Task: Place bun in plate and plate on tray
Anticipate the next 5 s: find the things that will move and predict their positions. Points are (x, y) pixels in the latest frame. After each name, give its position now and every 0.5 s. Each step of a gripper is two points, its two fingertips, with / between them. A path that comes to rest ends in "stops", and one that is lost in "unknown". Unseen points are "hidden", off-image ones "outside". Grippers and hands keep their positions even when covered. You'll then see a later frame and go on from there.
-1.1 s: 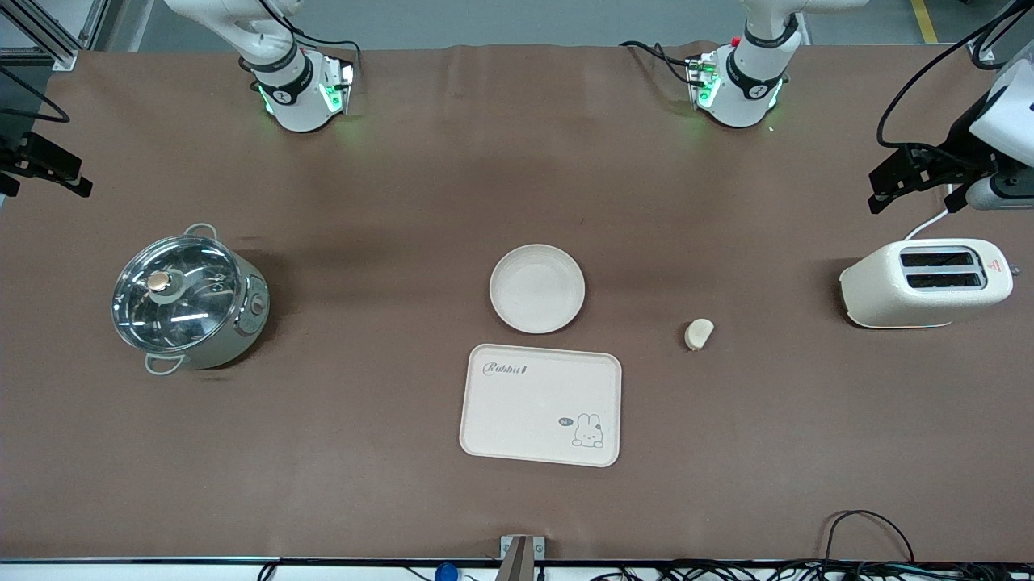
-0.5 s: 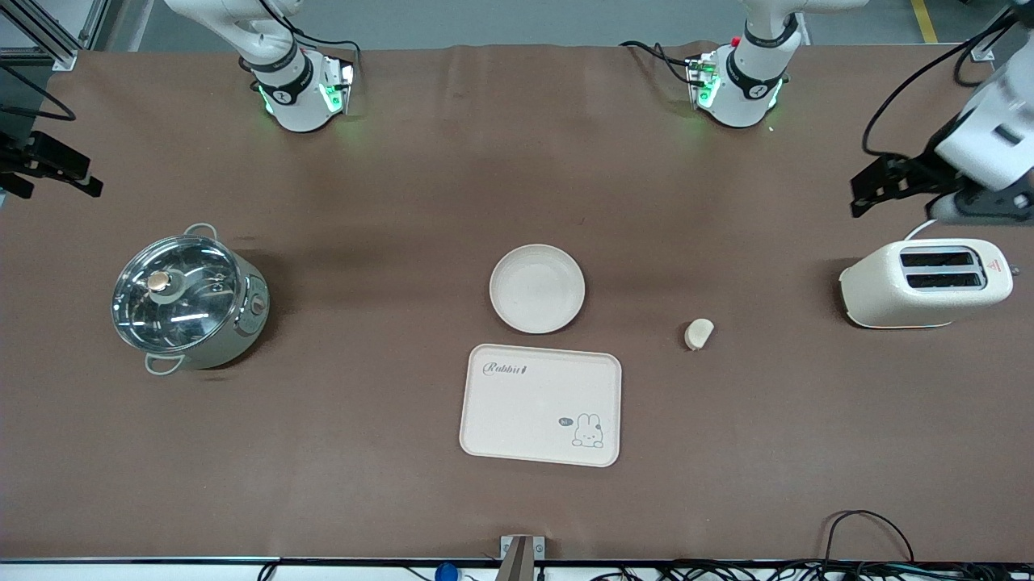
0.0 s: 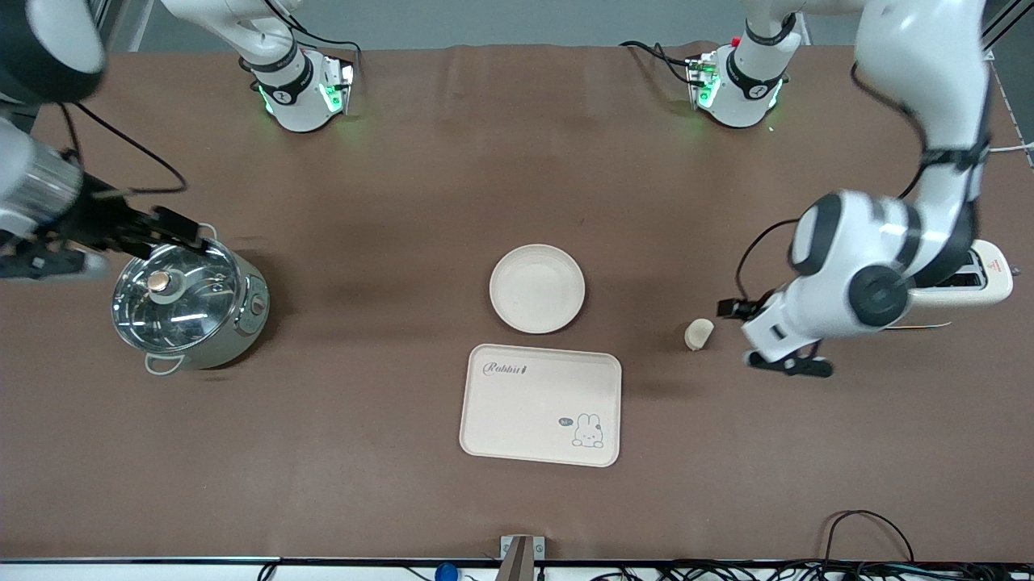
small cream bun: (698, 334) hidden hidden hidden hidden hidden hidden (559, 313) (559, 343) (560, 376) (561, 409)
round cream plate: (536, 287) (536, 287) (536, 287) (536, 287) (536, 287) (536, 287) (537, 288) (538, 292) (538, 320) (538, 352) (538, 384)
robot's left gripper: (728, 314)/(776, 320) (676, 342)/(716, 350) (687, 335)/(698, 337) (640, 326)/(644, 326) (559, 311)/(565, 309) (547, 322)/(571, 312) (546, 321)/(584, 307) (592, 336)/(637, 330) (750, 316)/(809, 320) (810, 225)/(883, 227) (862, 216)/(932, 219)
robot's right gripper: (154, 255)/(206, 251) (294, 276)/(340, 274) (407, 282)/(446, 285) (461, 274)/(499, 275) (475, 283)/(510, 282) (488, 290)/(500, 289) (494, 291)/(497, 291) (493, 295)/(496, 295) (483, 335)/(485, 335) (482, 375)/(485, 375) (490, 387)/(493, 387)

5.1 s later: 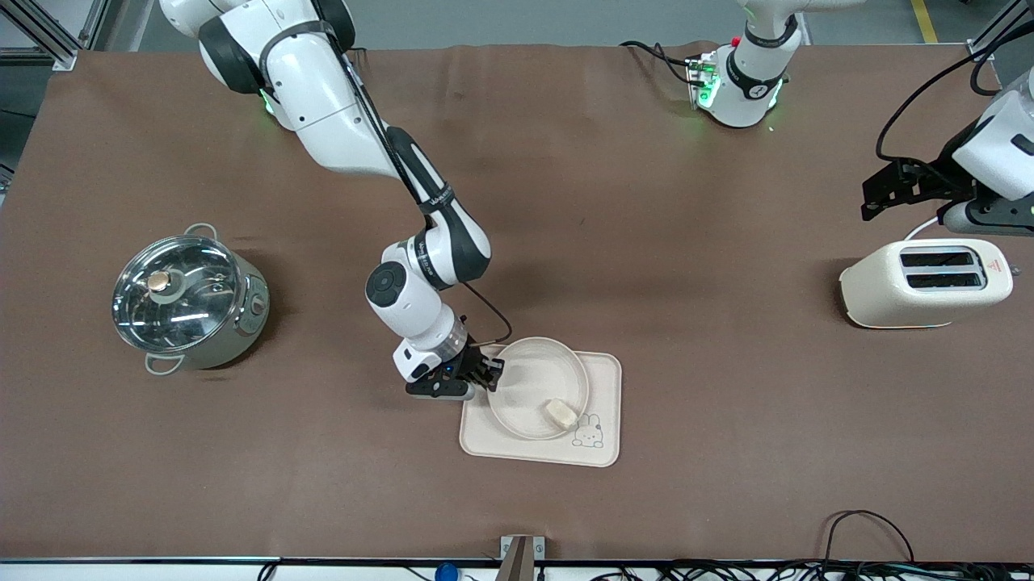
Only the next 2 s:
robot's right gripper: (490, 388)/(493, 388) (480, 392)/(492, 393) (470, 402)/(498, 403) (418, 375)/(459, 378) (234, 292)/(285, 291)

